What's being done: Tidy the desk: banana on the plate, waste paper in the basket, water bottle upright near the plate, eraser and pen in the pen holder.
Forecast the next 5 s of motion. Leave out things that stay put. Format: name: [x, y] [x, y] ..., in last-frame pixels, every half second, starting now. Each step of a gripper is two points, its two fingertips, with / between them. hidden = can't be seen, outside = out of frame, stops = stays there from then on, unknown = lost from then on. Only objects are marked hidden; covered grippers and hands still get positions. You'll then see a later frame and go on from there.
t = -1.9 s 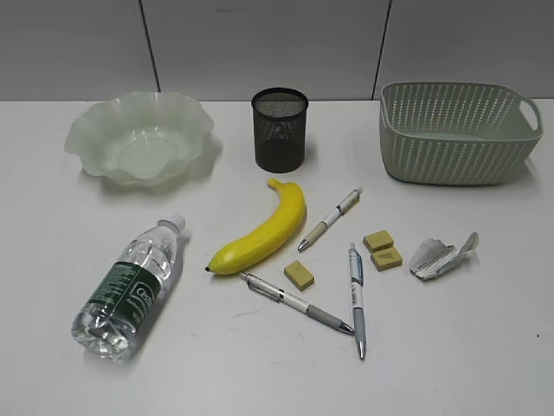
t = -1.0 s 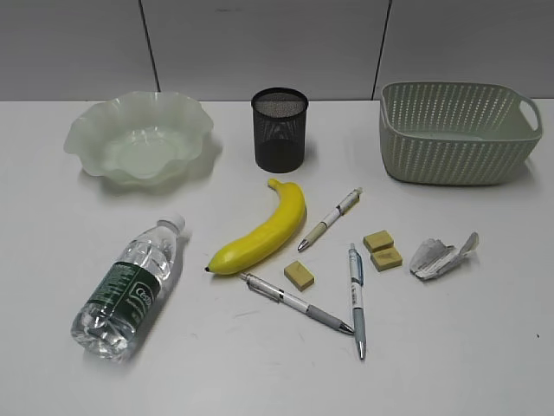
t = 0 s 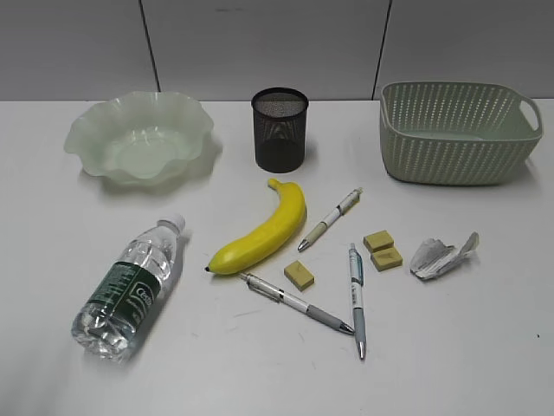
yellow banana: [264, 231] [264, 231] [264, 231] [264, 231] [264, 225] [253, 177] [197, 69] [165, 94] [140, 115] [140, 127] [139, 138]
robot's left gripper: outside [69, 141]/[101, 151] [235, 177]/[267, 198] [245, 210]/[269, 236] [244, 235]/[262, 258] [251, 199]/[265, 214] [186, 89]/[206, 100] [122, 102]/[143, 108] [130, 123]/[153, 132] [105, 107]/[132, 118] outside/[13, 35]

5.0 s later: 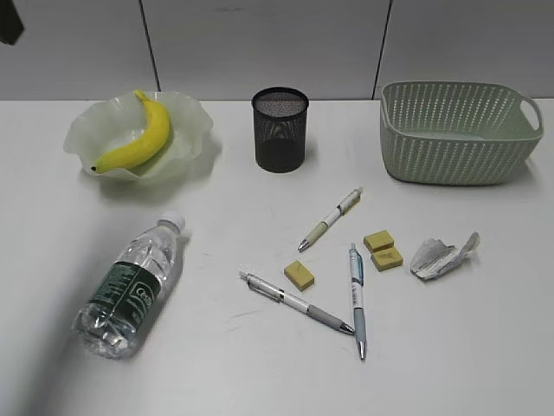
crumpled waste paper: [443, 257] [443, 257] [443, 257] [443, 257] [443, 257] [443, 257] [443, 257] [444, 259] [451, 256] [464, 190] [453, 84]
robot's left gripper: outside/[13, 35] outside stops
robot's right gripper: outside outside outside outside [481, 216]/[509, 198] [441, 229]/[482, 225] [436, 249]/[463, 226] [427, 257]/[451, 230] [438, 261]/[439, 260] [450, 167]/[451, 167] [438, 46]/[439, 45]

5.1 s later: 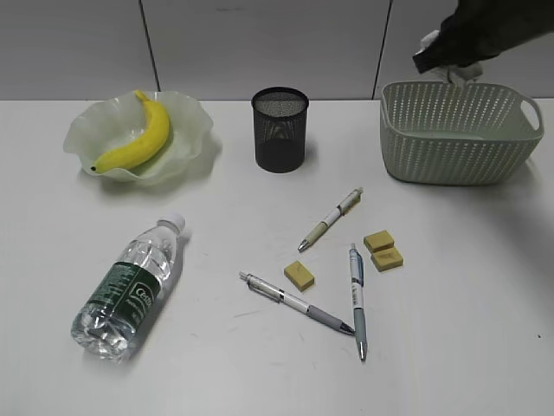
crumpled waste paper: [450, 59] [428, 143] stops
water bottle with green label: [128, 289] [128, 289] [128, 289] [128, 289] [128, 289] [128, 289] [128, 289] [128, 289] [128, 289] [126, 289] [117, 272]
robot's left gripper: outside outside outside outside outside outside outside outside/[49, 246] [123, 237]/[167, 243] [123, 259]/[167, 270] [122, 271]/[159, 281]
robot's right gripper: [444, 51]/[445, 50] [418, 93]/[447, 83] [456, 117]/[498, 105] [550, 186]/outside outside outside stops

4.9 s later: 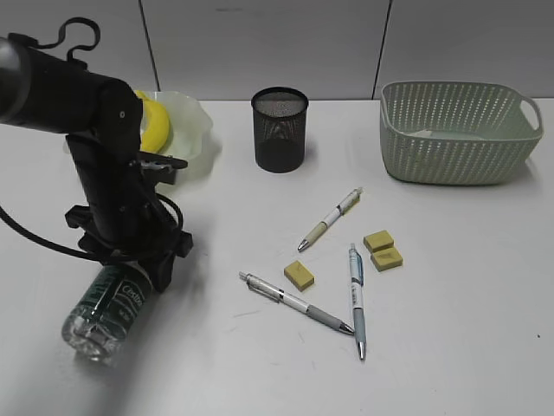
water bottle with green label: [119, 289] [103, 222] [72, 170] [82, 169] [114, 184] [116, 201] [118, 211] stops
robot's left gripper: [125, 274]/[161, 284] [110, 203]/[151, 210] [70, 165]/[115, 172] [79, 139]/[121, 150] [111, 167]/[150, 178] [114, 185]/[154, 196] [97, 165]/[149, 179] [72, 191]/[124, 205] outside outside outside

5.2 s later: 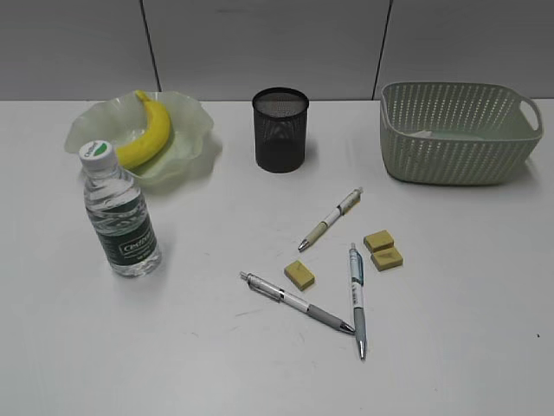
blue-grey pen: [357, 301] [357, 301] [357, 301] [357, 301] [357, 301] [358, 301] [362, 303] [350, 229] [297, 80] [259, 46] [272, 87]
robot's right gripper: outside outside outside [433, 203]/[479, 197] [362, 269]/[405, 264] [329, 272]/[367, 268] [341, 293]/[370, 290] [355, 238]/[364, 236] [289, 45]/[299, 44] [254, 29]/[262, 26] [271, 69]/[278, 67]

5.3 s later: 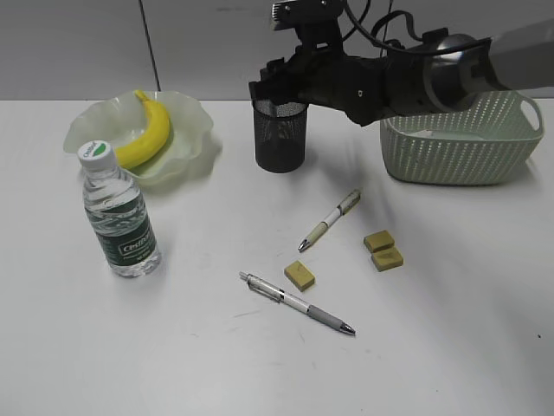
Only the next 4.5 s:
robot's left gripper: outside outside outside outside outside outside [61, 46]/[100, 57] [268, 95]/[300, 113] [313, 167]/[345, 187] [316, 199]/[347, 218]
robot's right gripper: [267, 78]/[291, 73] [280, 75]/[315, 65] [371, 75]/[416, 59] [552, 155]/outside outside outside stops

